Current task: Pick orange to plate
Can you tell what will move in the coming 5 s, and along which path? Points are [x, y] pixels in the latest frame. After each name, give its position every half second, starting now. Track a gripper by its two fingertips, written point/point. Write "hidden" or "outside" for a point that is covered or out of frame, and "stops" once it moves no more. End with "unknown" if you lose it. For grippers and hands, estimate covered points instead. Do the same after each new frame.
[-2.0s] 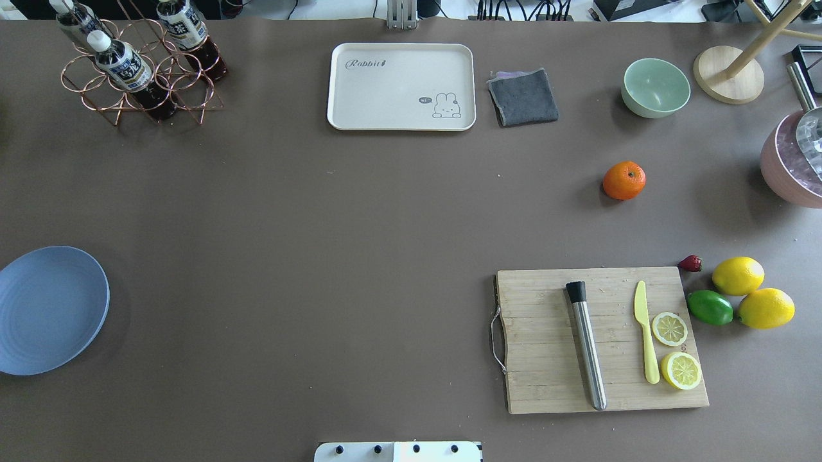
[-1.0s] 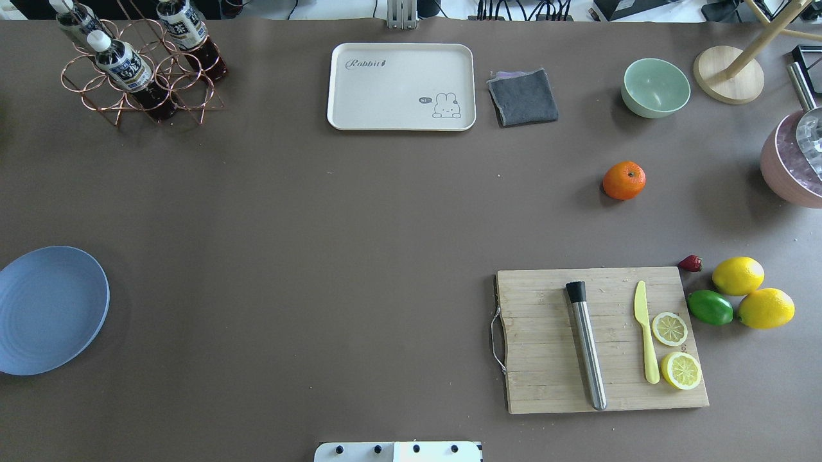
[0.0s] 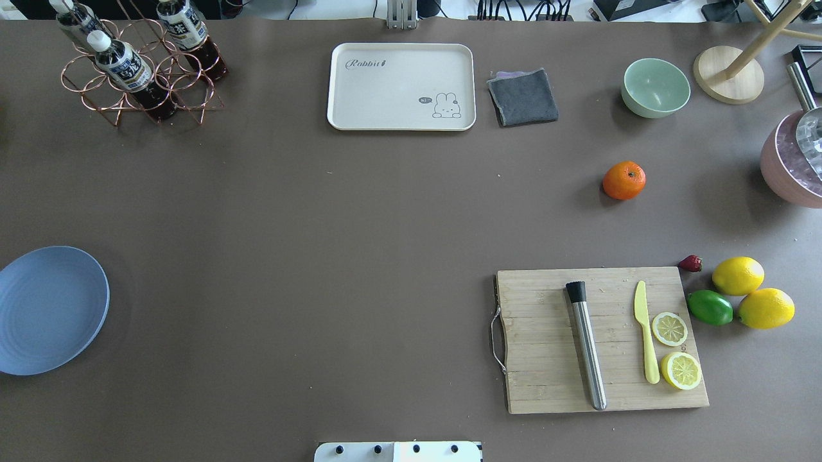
blue plate: [48, 311] [48, 311] [48, 311] [48, 311] [48, 311] [48, 311] [48, 311] [48, 311] [49, 310] [67, 297] [150, 210]
robot's left gripper: outside outside outside outside outside outside outside/[7, 292] outside/[8, 299] outside/[4, 299] [11, 278]/[12, 278] [97, 214]/[99, 213]
robot's right gripper: outside outside outside [770, 182]/[821, 180] [730, 192]/[780, 189] stops

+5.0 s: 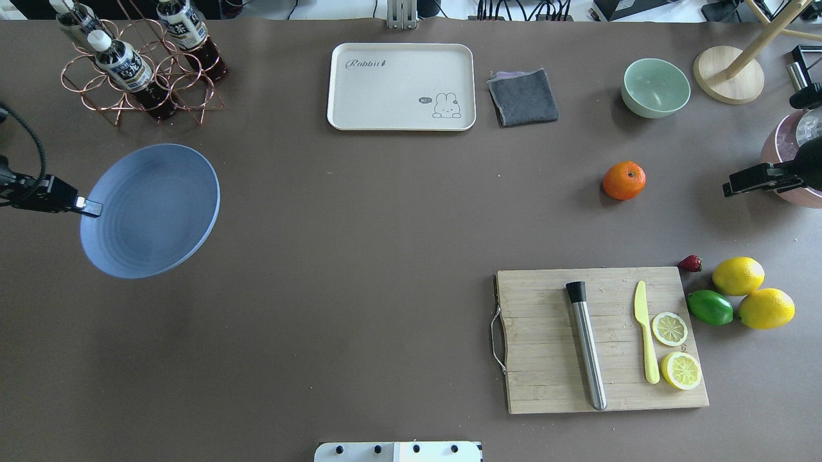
blue plate: [150, 210] [238, 197] [355, 224] [393, 239] stops
robot's left gripper: [97, 214]/[99, 213] [238, 202]/[240, 201] [328, 235]/[330, 234] [338, 245]/[340, 245] [318, 234]/[344, 229] [200, 174]/[242, 166] [2, 165]/[47, 172] outside outside stops
robot's right gripper: [727, 191]/[777, 187] [725, 191]/[775, 187] [723, 190]/[772, 186] [720, 188]/[769, 184] [716, 186]/[765, 182] [699, 179]/[747, 174] [696, 178]/[744, 173] [682, 170]/[728, 165] [634, 149]/[680, 145] [602, 164]/[647, 161] [605, 170]/[649, 166]

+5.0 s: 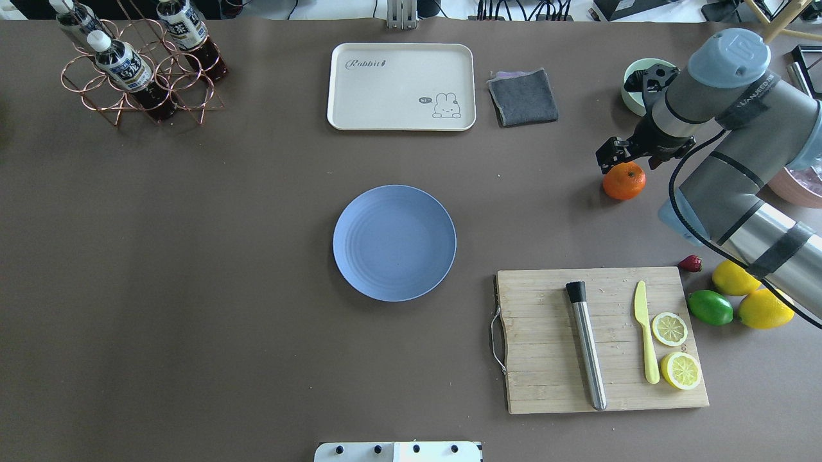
orange fruit: [624, 181] [624, 181] [611, 181] [564, 183] [475, 205] [406, 232] [396, 238] stops
robot's right gripper: [605, 170]/[649, 166] [602, 181]/[645, 176] [603, 184]/[641, 178] [562, 183]/[596, 180] [448, 199]/[486, 205] [386, 227]/[423, 234] [383, 234]/[419, 241] [375, 227]/[421, 234] [416, 157]/[467, 163] [602, 106]/[656, 100] [805, 125]/outside

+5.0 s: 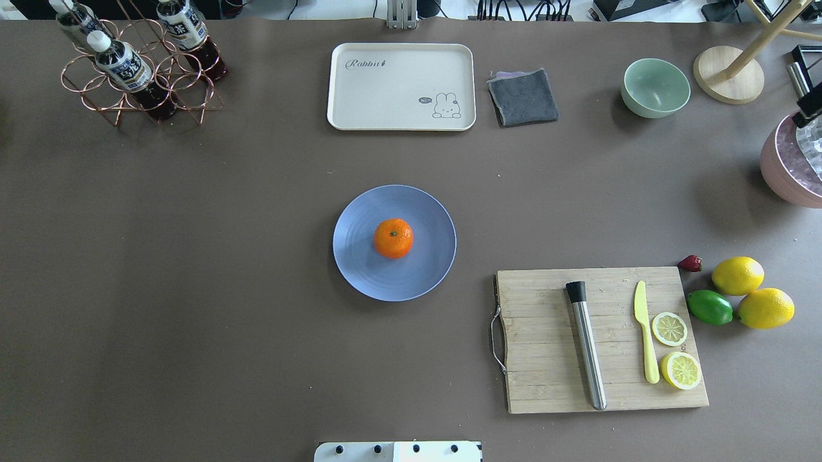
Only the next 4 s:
robot's right gripper: [805, 125]/outside outside outside outside stops

